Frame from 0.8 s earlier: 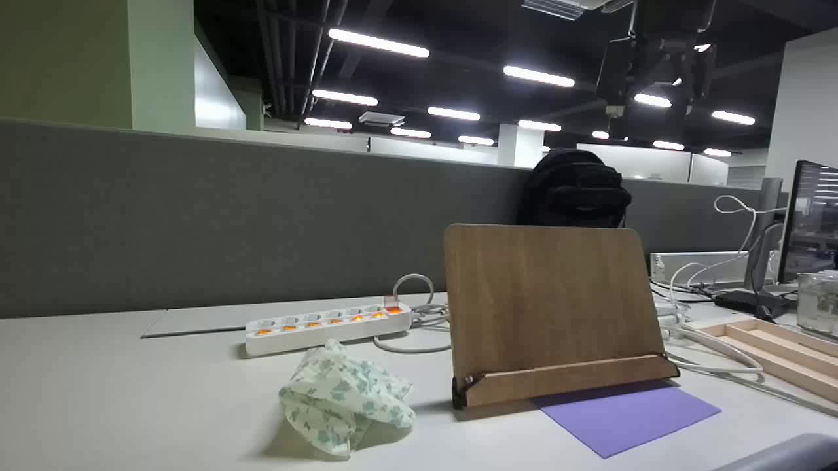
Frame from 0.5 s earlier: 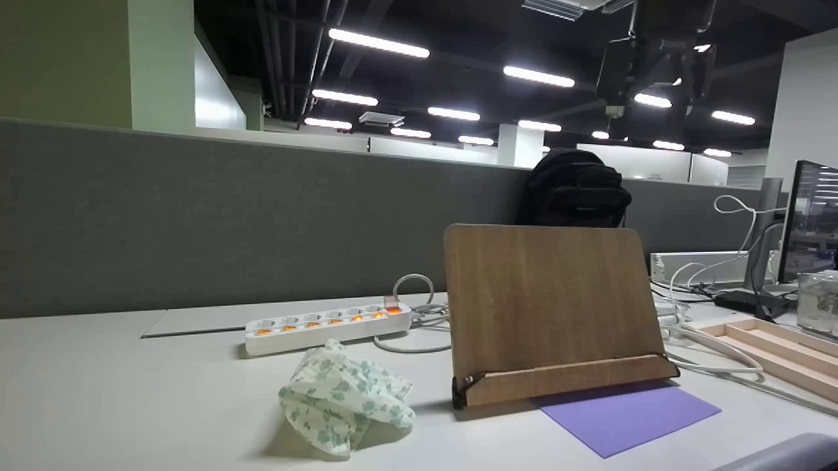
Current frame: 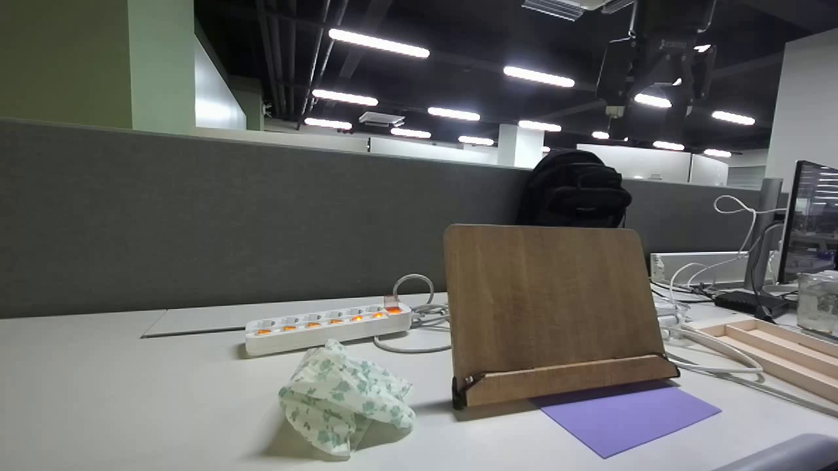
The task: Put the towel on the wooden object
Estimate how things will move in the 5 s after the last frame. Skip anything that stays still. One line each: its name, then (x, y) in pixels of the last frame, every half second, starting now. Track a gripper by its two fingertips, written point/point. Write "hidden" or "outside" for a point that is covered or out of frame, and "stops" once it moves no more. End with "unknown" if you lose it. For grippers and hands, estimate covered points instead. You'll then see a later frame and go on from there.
white towel with green floral pattern: (346, 402) (346, 402) (346, 402) (346, 402) (346, 402) (346, 402) (344, 403) (342, 404) (327, 354) (327, 287) (382, 178)
gripper: (667, 135)/(619, 137) (627, 170)/(583, 172) (508, 248)/(469, 262) (451, 279)/(411, 300) (441, 291)/(403, 315) (392, 332)/(358, 367) (353, 364)/(328, 398) (333, 385)/(324, 397) (323, 344)/(322, 345) (342, 222)/(342, 222) (400, 115)/(399, 115)

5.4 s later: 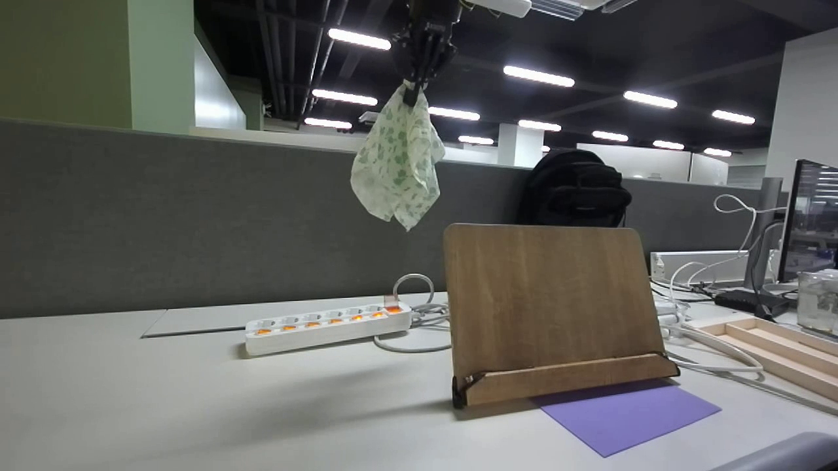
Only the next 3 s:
white towel with green floral pattern: (398, 161) (438, 160) (499, 171) (519, 184) (527, 195) (527, 213) (526, 229)
gripper: (410, 103)/(409, 103) (453, 105)/(452, 105) (512, 117)/(512, 117) (537, 140)/(536, 141) (540, 148)/(539, 148) (544, 175)/(543, 175) (544, 193)/(530, 197)

